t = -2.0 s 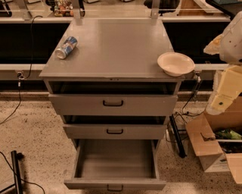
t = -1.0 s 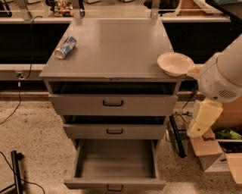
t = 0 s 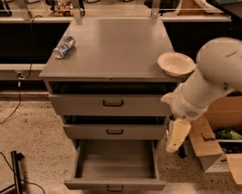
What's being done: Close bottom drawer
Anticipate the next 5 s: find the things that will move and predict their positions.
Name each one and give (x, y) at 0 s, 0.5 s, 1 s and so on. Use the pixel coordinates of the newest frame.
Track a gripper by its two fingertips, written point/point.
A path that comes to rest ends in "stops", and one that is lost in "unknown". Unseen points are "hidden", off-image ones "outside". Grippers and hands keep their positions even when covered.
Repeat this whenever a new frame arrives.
robot gripper: (161, 100)/(169, 151) (153, 124)/(161, 174) (143, 131)/(151, 179) (131, 141)/(140, 186) (124, 148)/(135, 192) (124, 150)/(133, 191) (125, 155)/(133, 192) (125, 159)/(132, 192) (124, 162)/(132, 192) (124, 172)/(127, 192) (123, 184)/(124, 192)

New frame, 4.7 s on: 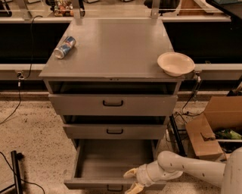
robot gripper: (124, 176)/(125, 192) (123, 187)/(123, 192) (123, 191)/(124, 192) (125, 191)/(125, 192) (126, 191)/(127, 192) (128, 192)/(129, 192) (130, 192)/(131, 192) (130, 192)/(130, 192) (130, 192)/(130, 192) (129, 192)/(130, 192) (130, 190)/(130, 192)

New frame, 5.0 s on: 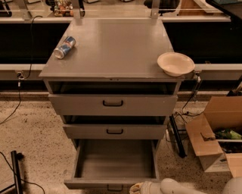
grey drawer with black handle: (115, 165) (115, 163) (115, 162) (115, 159) (115, 158) (115, 158) (115, 158) (115, 156) (115, 154) (116, 149) (116, 149)
robot gripper: (130, 190)/(130, 192) (130, 188)/(131, 190) (131, 185)/(131, 187) (130, 179)/(130, 181) (128, 178)/(129, 180) (126, 179)/(127, 181) (125, 181)/(126, 183) (123, 179)/(123, 181) (121, 175)/(122, 177) (122, 165)/(123, 167) (121, 164)/(122, 166)

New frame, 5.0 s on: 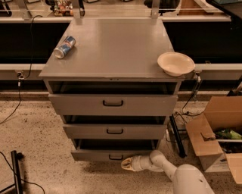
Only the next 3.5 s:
robot gripper: (121, 164)/(122, 166) (121, 163)/(122, 165) (121, 161)/(121, 163) (121, 160)/(122, 162) (121, 159)/(121, 161) (122, 157)/(123, 159) stops

